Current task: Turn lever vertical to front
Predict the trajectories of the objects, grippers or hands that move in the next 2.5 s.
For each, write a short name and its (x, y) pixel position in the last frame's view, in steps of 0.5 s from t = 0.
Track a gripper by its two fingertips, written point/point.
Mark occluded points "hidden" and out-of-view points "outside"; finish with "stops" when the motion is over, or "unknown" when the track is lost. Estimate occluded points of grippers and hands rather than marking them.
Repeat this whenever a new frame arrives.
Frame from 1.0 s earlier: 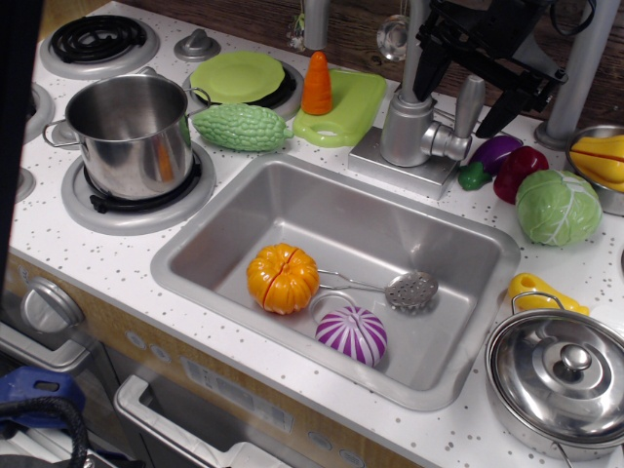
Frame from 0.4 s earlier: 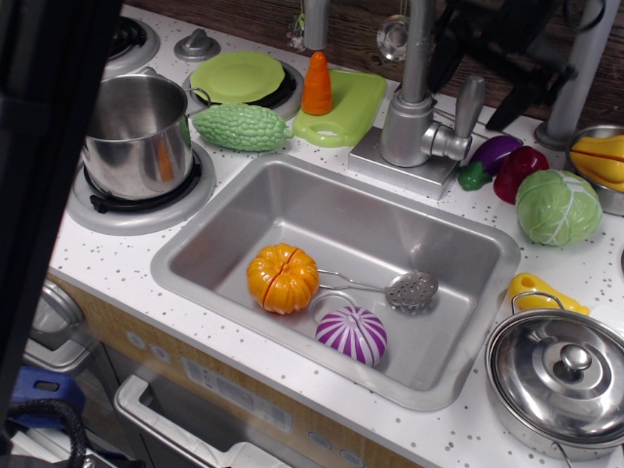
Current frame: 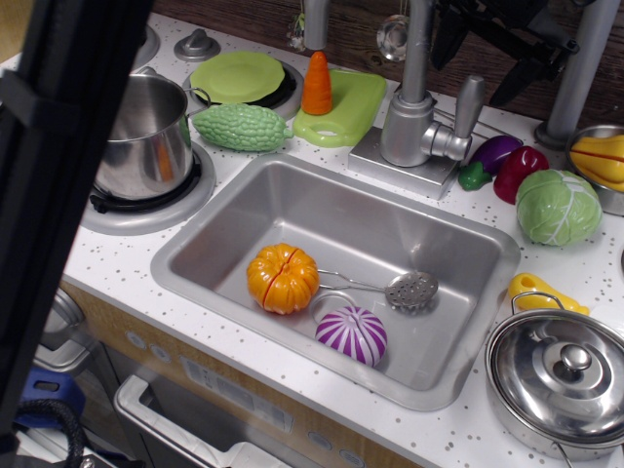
silver faucet lever: (465, 116) (465, 116) (465, 117) (459, 133) (452, 150) (450, 157)
black robot gripper: (437, 69)/(493, 105) (449, 78)/(489, 104) (456, 92)/(487, 108) (441, 118)/(475, 135) (431, 149)/(464, 165) (428, 161)/(462, 174)

